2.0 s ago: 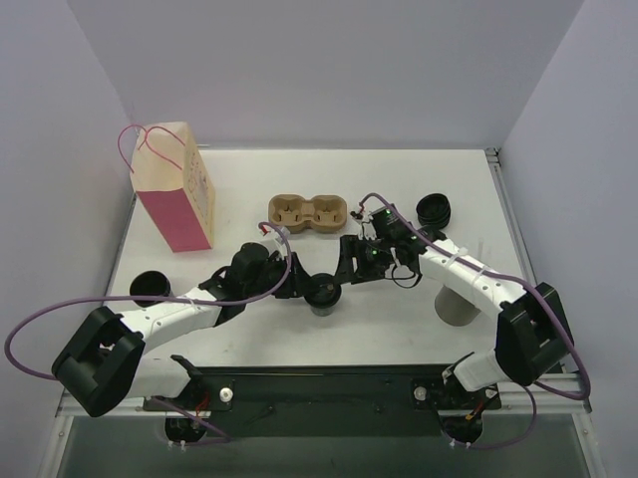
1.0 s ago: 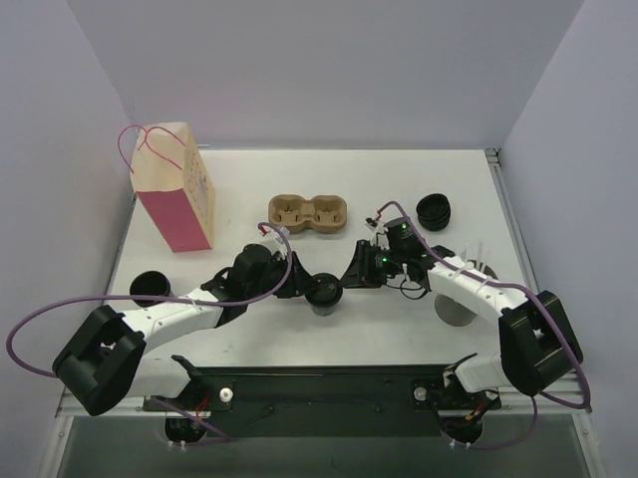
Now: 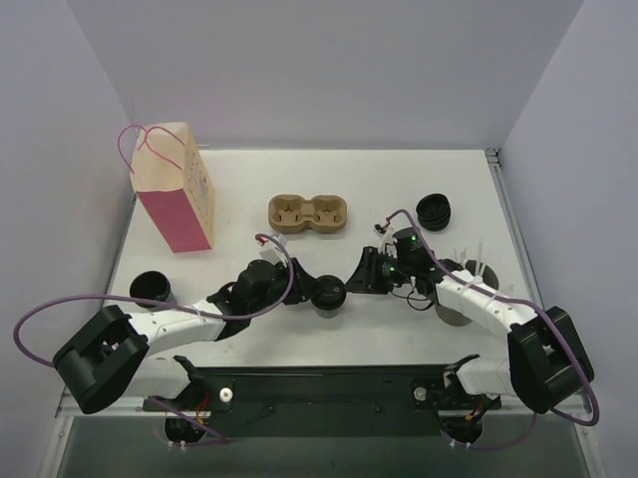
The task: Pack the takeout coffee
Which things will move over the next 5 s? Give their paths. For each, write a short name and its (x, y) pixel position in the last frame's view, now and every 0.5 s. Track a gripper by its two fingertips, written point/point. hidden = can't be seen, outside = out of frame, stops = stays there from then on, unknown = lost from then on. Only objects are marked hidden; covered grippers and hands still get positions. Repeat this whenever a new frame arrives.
left gripper: (326, 286)/(324, 303) (330, 291)/(327, 307) (329, 292)/(326, 308) (328, 292)/(325, 309) (327, 291)/(324, 308) (322, 288)/(322, 306) (317, 285)/(319, 303) (322, 288)/(323, 306) (325, 290)/(325, 308) (319, 289)/(320, 306) (311, 286)/(310, 304)
right gripper: (351, 281)/(345, 290) (352, 283)/(346, 292) (355, 290)/(348, 299) (351, 295)/(345, 306) (347, 297)/(342, 308) (344, 296)/(338, 306) (341, 290)/(336, 300) (345, 283)/(340, 293) (342, 286)/(341, 300) (335, 284)/(331, 296) (327, 279)/(322, 290)

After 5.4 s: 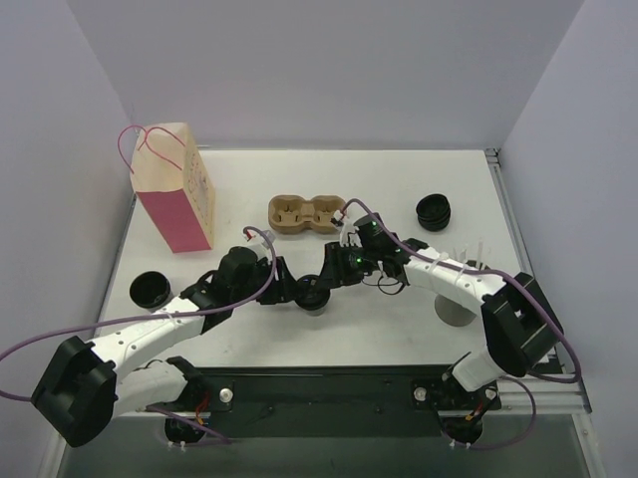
coffee cup with black lid: (312, 295) (315, 293) (323, 293) (331, 294) (334, 295) (334, 295) (334, 294) (335, 291) (338, 290) stops
left gripper: (304, 285)/(303, 302) (308, 283)/(307, 300) (318, 284)/(315, 300) (326, 285)/(324, 301) (329, 285)/(328, 302) (329, 285)/(328, 302) (329, 284)/(328, 301) (329, 281)/(329, 299) (332, 280)/(333, 298) stops
right gripper: (321, 275)/(316, 286) (323, 272)/(318, 284) (325, 268)/(320, 280) (343, 255)/(337, 266) (355, 271)/(349, 282) (352, 291)/(346, 303) (348, 292)/(342, 303) (349, 291)/(343, 301) (359, 278)/(354, 287) (362, 269)/(357, 277) (357, 268)/(352, 276)

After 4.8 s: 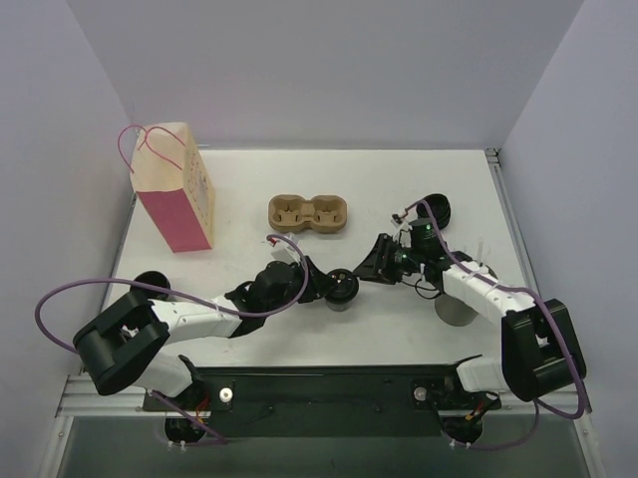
right gripper: (358, 267)/(353, 276) (356, 269)/(352, 276) (355, 267)/(351, 273) (360, 273)/(356, 281) (366, 280)/(360, 290) (368, 283)/(362, 294) (366, 283)/(360, 292) (365, 283)/(360, 291) (370, 282)/(365, 292) (370, 273)/(366, 285) (366, 261)/(364, 273)

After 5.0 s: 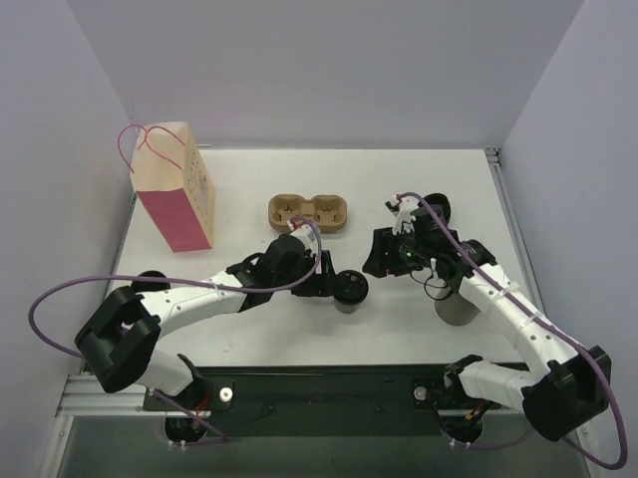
coffee cup with black lid: (350, 291) (349, 292) (349, 292) (354, 279) (401, 245) (409, 248) stops
left gripper: (337, 276)/(336, 296) (334, 277)/(332, 296) (284, 257)/(297, 285) (259, 269)/(274, 293) (247, 276)/(266, 296) (246, 272)/(263, 292) (237, 242)/(248, 264) (204, 140)/(209, 173) (202, 133)/(207, 151) (195, 155)/(206, 158) (193, 155)/(201, 157)
right gripper: (367, 261)/(365, 273) (358, 263)/(356, 274) (350, 268)/(359, 276) (365, 260)/(373, 268) (411, 230)/(418, 243) (417, 234)/(423, 248) (408, 232)/(415, 248) (389, 241)/(399, 258) (381, 250)/(390, 266) stops

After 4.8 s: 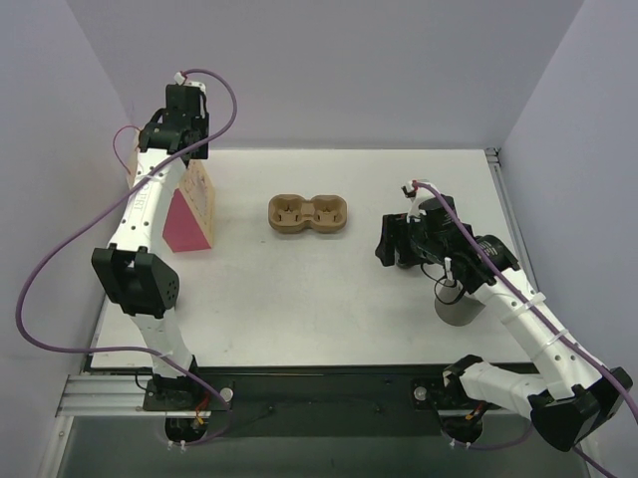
paper bag with pink handles: (174, 188) (179, 189) (197, 195) (216, 200) (245, 217) (299, 251) (336, 272) stops
left gripper: (193, 156)/(203, 158) (194, 156)/(201, 157) (208, 170)/(214, 172) (222, 184)/(227, 187) (246, 209)/(251, 213) (303, 243)/(305, 249) (342, 264)/(342, 271) (336, 243)/(341, 269) (306, 236)/(320, 240) (265, 174)/(272, 204) (267, 160)/(273, 196)
right gripper: (377, 252)/(386, 266) (375, 254)/(385, 267) (377, 253)/(388, 268) (378, 252)/(391, 269) (382, 251)/(395, 269) (396, 253)/(408, 274) (405, 255)/(416, 278) (406, 257)/(417, 280) (407, 256)/(417, 277) (410, 250)/(418, 271) (411, 261)/(422, 282)

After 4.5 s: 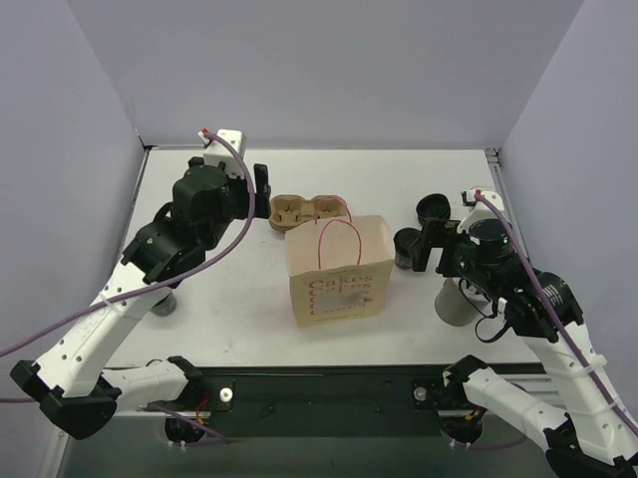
brown cardboard cup carrier: (308, 212) (308, 212) (308, 212) (308, 212) (308, 212) (308, 212) (310, 210) (309, 205) (307, 201) (308, 197) (307, 175)
brown cardboard cup carrier: (308, 215) (308, 215) (308, 215) (308, 215) (308, 215) (308, 215) (310, 212) (309, 207) (307, 203) stops
left gripper: (261, 167)/(267, 201) (268, 159)/(274, 195) (277, 156)/(282, 192) (297, 179)/(300, 203) (312, 198)/(313, 212) (309, 204)/(310, 216) (310, 206)/(310, 214) (308, 202)/(308, 209) (305, 198)/(305, 205) (306, 194)/(306, 201) (304, 172)/(304, 180)
right gripper: (410, 249)/(418, 271) (411, 262)/(423, 283) (412, 270)/(427, 291) (416, 262)/(427, 281) (419, 256)/(428, 273) (420, 254)/(429, 271) (422, 256)/(431, 272) (424, 259)/(433, 275) (426, 261)/(434, 276) (426, 260)/(434, 276) (419, 257)/(431, 276)

